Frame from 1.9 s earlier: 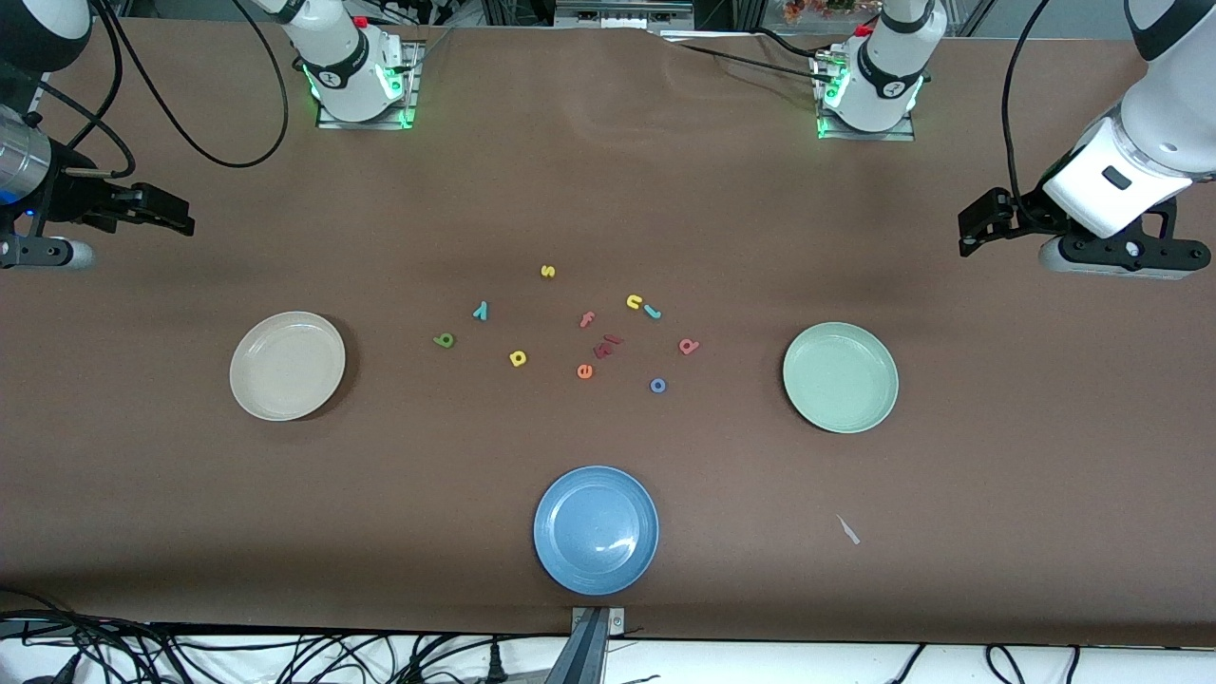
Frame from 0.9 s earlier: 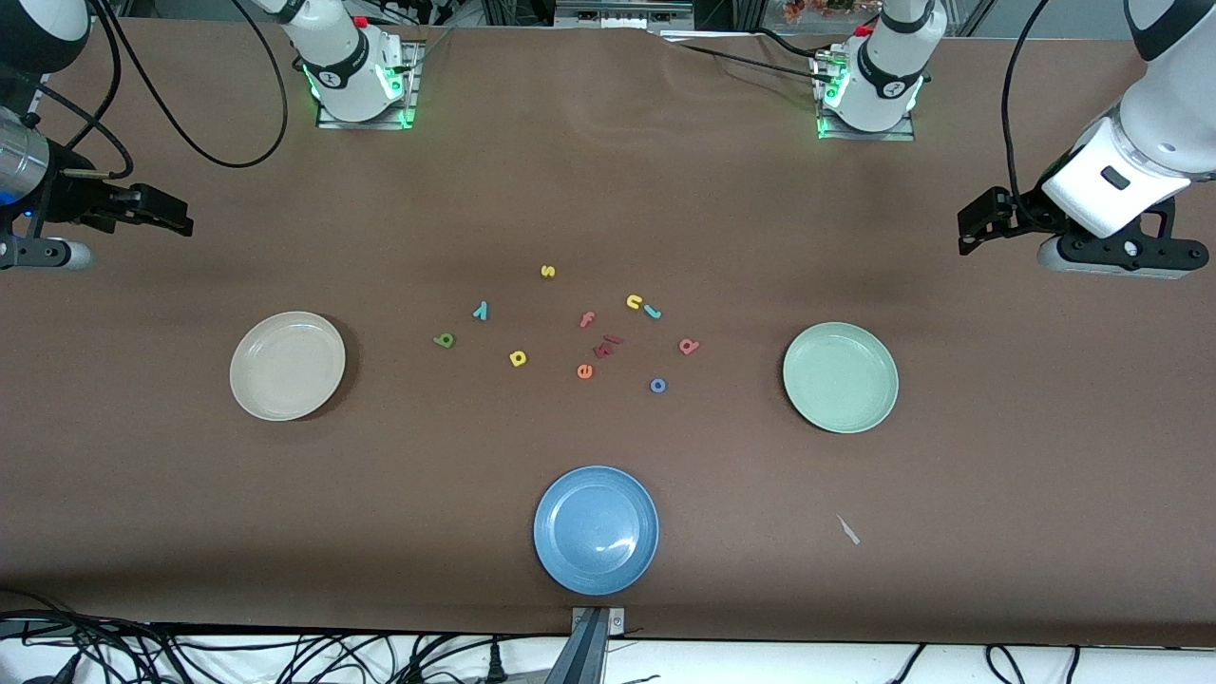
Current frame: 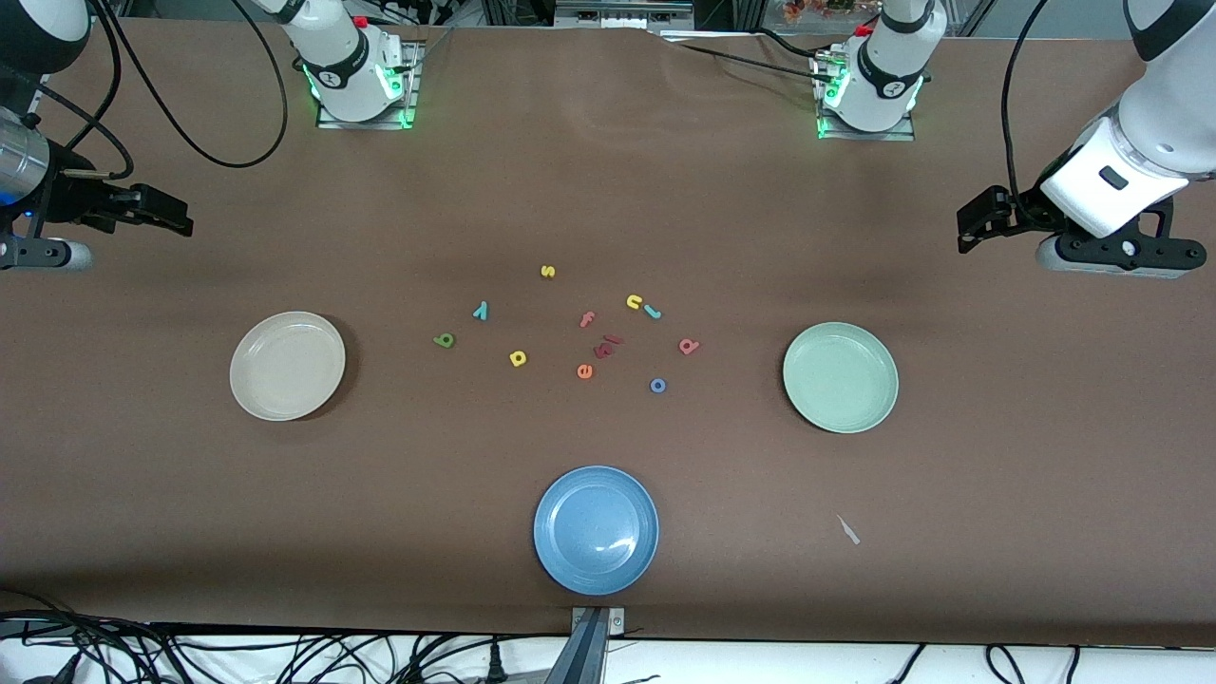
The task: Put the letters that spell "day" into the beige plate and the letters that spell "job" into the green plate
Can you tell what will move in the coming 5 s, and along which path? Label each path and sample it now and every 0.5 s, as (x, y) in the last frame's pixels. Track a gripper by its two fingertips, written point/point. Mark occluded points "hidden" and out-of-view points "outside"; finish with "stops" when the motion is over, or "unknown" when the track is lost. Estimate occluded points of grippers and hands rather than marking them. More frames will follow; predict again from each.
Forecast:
robot's left gripper: (962, 246)/(1039, 252) (962, 246)/(1038, 251) (961, 245)/(1037, 251) (961, 245)/(1037, 251) (961, 245)/(1037, 251) (961, 245)/(1037, 251) (961, 245)/(1037, 251) (961, 245)/(1037, 251) (961, 245)/(1037, 251) (958, 245)/(1034, 251) (926, 251)/(999, 260)

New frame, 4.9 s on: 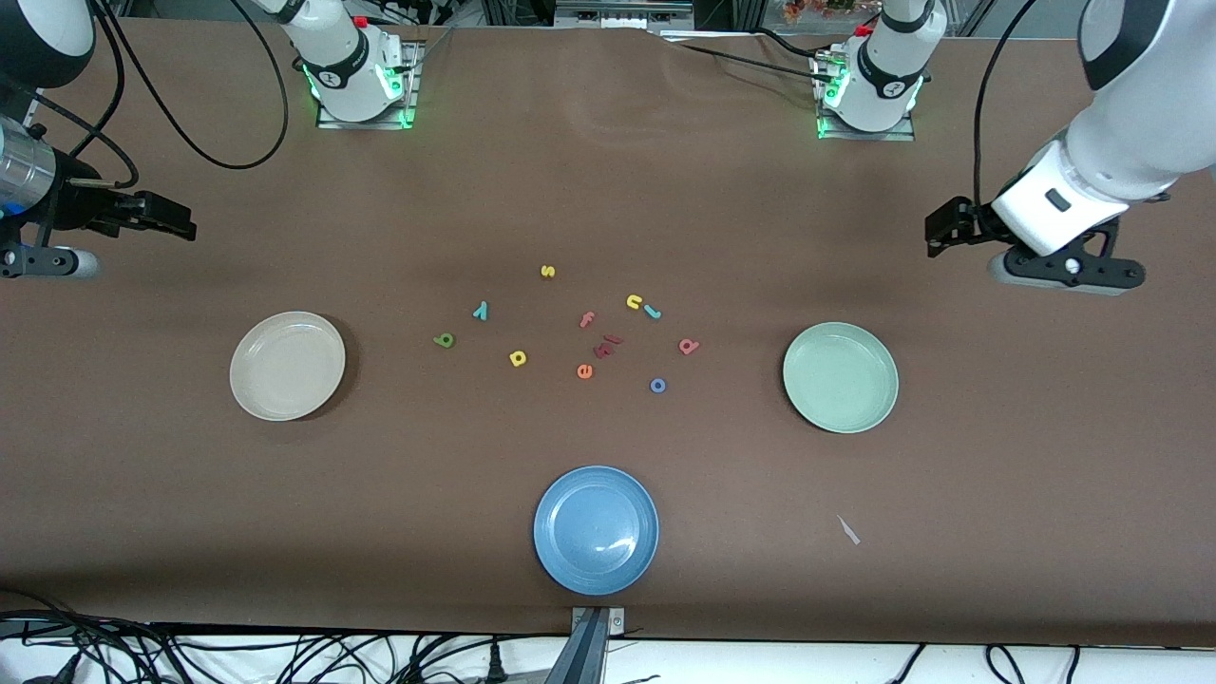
teal letter y: (481, 310) (481, 310) (481, 310) (481, 310) hidden hidden (481, 310) (481, 312) (481, 314) (464, 322) (397, 335)
robot's left gripper: (932, 250)/(1005, 258) (878, 258)/(947, 273) (746, 293)/(800, 322) (678, 330)/(714, 366) (678, 333)/(700, 359) (679, 337)/(700, 363) (675, 337)/(694, 361) (682, 344)/(690, 356) (707, 344)/(717, 356) (815, 369)/(825, 382) (825, 362)/(835, 375)
robot's right gripper: (122, 231)/(192, 234) (173, 237)/(240, 236) (276, 249)/(341, 255) (340, 272)/(398, 279) (420, 307)/(471, 314) (447, 313)/(495, 320) (459, 310)/(505, 316) (463, 308)/(501, 313) (478, 312)/(490, 314) (471, 317)/(480, 319) (395, 327)/(404, 327)

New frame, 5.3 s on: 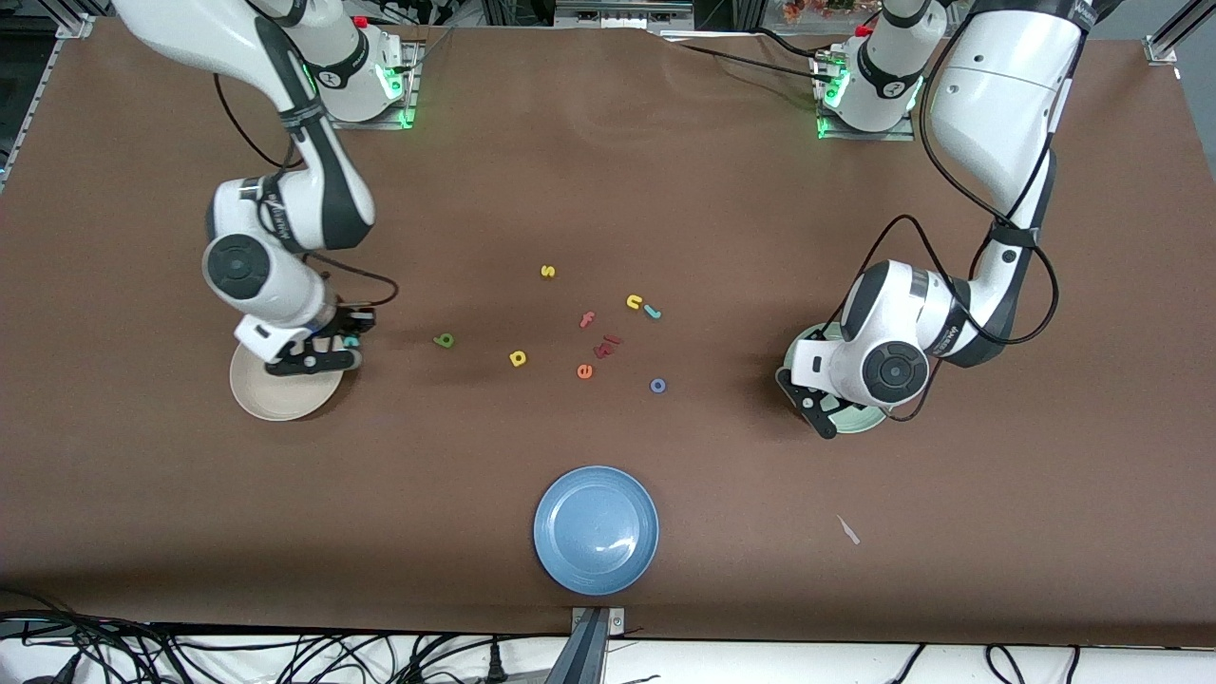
teal letter y: (352, 340) hidden hidden hidden (293, 348) stops
robot's left gripper: (816, 357)/(836, 382) (747, 354)/(788, 391) (681, 370)/(732, 383) (642, 379)/(693, 383) (635, 372)/(669, 378) (642, 377)/(674, 383) (646, 386)/(669, 390) (656, 394)/(671, 397) (703, 370)/(718, 373) (787, 356)/(802, 360) (799, 364)/(815, 370)
robot's right gripper: (345, 334)/(354, 333) (279, 341)/(289, 339) (308, 347)/(347, 340) (368, 337)/(417, 331) (411, 340)/(459, 336) (416, 342)/(463, 337) (420, 343)/(460, 338) (425, 344)/(456, 340) (429, 344)/(450, 342) (431, 344)/(451, 342) (412, 347)/(432, 344)

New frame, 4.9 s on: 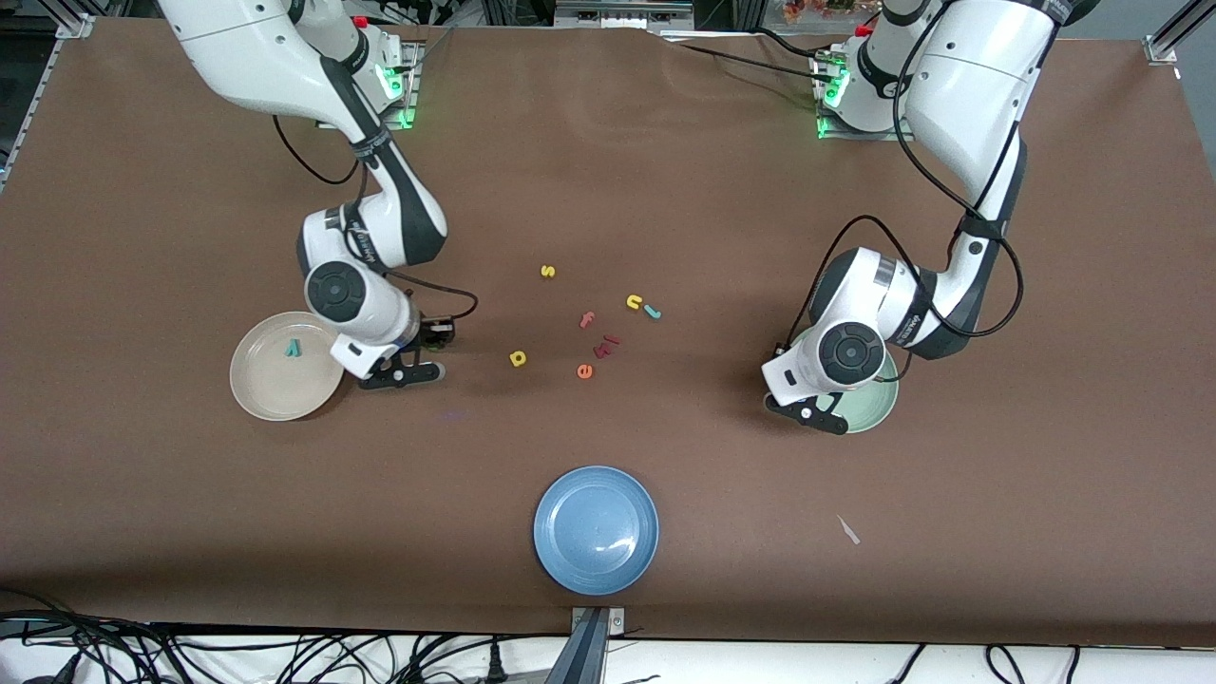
robot's left gripper: (801, 365)/(816, 370) (785, 362)/(822, 375) (740, 350)/(791, 362) (721, 338)/(774, 330) (680, 320)/(721, 292) (647, 317)/(666, 297) (641, 318)/(655, 302) (645, 313)/(649, 308) (689, 316)/(694, 313) (783, 347)/(789, 344) (851, 360)/(857, 359)
robot's right gripper: (419, 346)/(439, 343) (332, 353)/(353, 346) (287, 353)/(314, 342) (328, 356)/(375, 339) (397, 352)/(444, 336) (446, 357)/(495, 340) (465, 369)/(513, 348) (486, 374)/(532, 353) (492, 373)/(535, 352) (500, 372)/(534, 355) (513, 367)/(526, 361)

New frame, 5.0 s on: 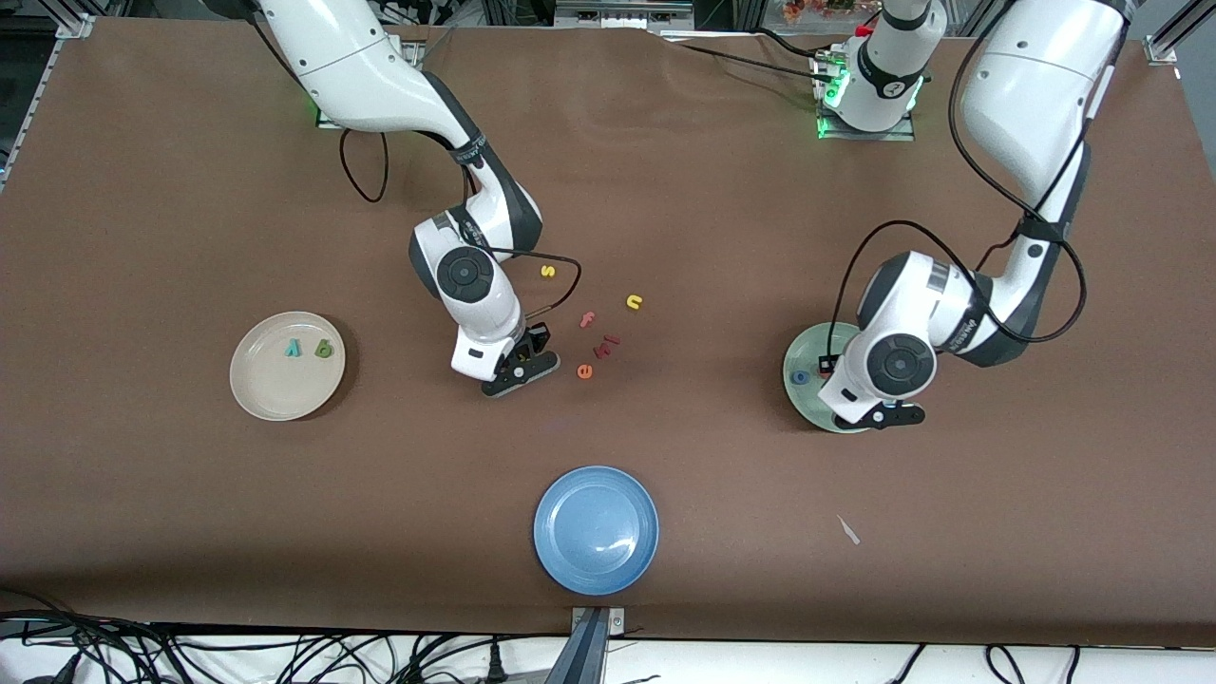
yellow letter d: hidden hidden hidden hidden (277, 369) hidden hidden (253, 367) stops
robot's left gripper: (852, 360)/(859, 359) (849, 358)/(871, 358) (826, 360)/(881, 358) (875, 321)/(943, 317) (954, 297)/(1027, 302) (947, 251)/(1020, 257) (948, 239)/(1023, 246) (953, 235)/(1030, 242) (955, 229)/(1033, 237) (963, 226)/(1041, 233) (971, 226)/(1049, 232)
robot's right gripper: (513, 367)/(526, 361) (493, 371)/(507, 365) (409, 368)/(425, 363) (316, 364)/(331, 357) (256, 367)/(280, 359) (280, 376)/(331, 355) (312, 367)/(366, 349) (332, 347)/(389, 335) (313, 303)/(376, 293) (190, 257)/(264, 253) (114, 237)/(190, 232)

